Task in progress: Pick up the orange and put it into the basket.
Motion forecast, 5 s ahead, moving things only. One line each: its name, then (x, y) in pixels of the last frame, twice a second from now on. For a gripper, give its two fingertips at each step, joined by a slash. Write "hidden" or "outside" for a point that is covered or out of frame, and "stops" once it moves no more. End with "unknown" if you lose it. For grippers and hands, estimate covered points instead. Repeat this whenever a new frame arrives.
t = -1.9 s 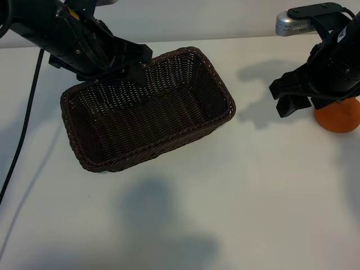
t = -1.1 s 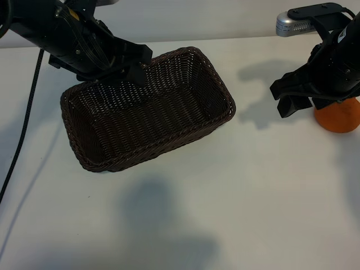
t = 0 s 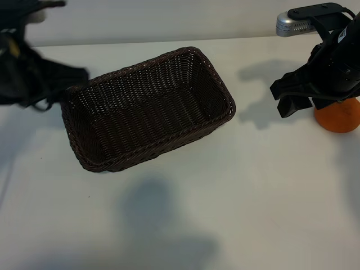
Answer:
dark brown wicker basket: (148, 110) (148, 110) (148, 110) (148, 110) (148, 110) (152, 108) (160, 106) (172, 102) (182, 96) (193, 95) (193, 102)
robot's left gripper: (39, 98)/(67, 97) (20, 128)/(49, 119) (51, 136)/(77, 126) (68, 140)/(92, 130) (74, 147)/(97, 138) (86, 139)/(93, 136) (93, 129)/(99, 126) (99, 115)/(105, 113) (104, 102)/(110, 100) (132, 101)/(137, 99) (130, 104)/(135, 103)

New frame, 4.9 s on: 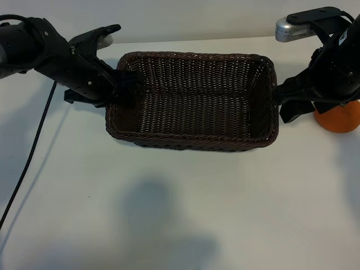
robot's left gripper: (130, 104)/(135, 102) (133, 109)/(139, 107) (131, 109)/(144, 105) (124, 100)/(150, 92) (100, 92)/(129, 89) (64, 68)/(94, 69) (53, 69)/(83, 71) outside/(18, 56) outside outside outside

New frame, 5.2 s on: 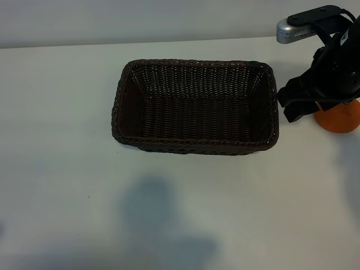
robot's right gripper: (291, 116)/(319, 107) (289, 112)/(318, 103) (289, 112)/(318, 103) (290, 111)/(318, 102) (290, 110)/(318, 101) (294, 108)/(322, 98) (296, 108)/(325, 99) (290, 93)/(318, 83) (283, 74)/(312, 65) (281, 68)/(310, 59) (309, 80)/(337, 71)

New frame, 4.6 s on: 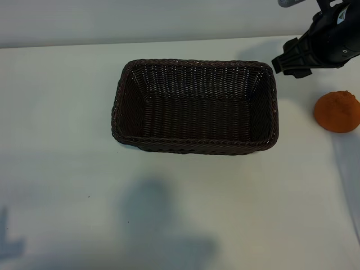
orange: (338, 112) (338, 112) (338, 112) (338, 112) (339, 112) (344, 105) (350, 82) (289, 82) (232, 91) (221, 113) (220, 120)
robot's right gripper: (287, 68)/(316, 57) (325, 82)/(353, 76) (339, 80)/outside (333, 92)/(359, 88) (341, 102)/(350, 100) (353, 94)/(358, 93) outside (278, 62)/(282, 61) (226, 73)/(229, 71) (214, 97)/(217, 96) (214, 108)/(218, 106)

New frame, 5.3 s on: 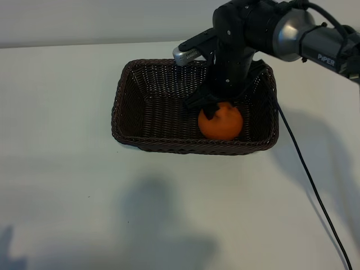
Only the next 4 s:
robot's right gripper: (208, 115)/(229, 104) (214, 78)/(239, 66) (319, 35)/(348, 29) outside outside outside outside outside outside

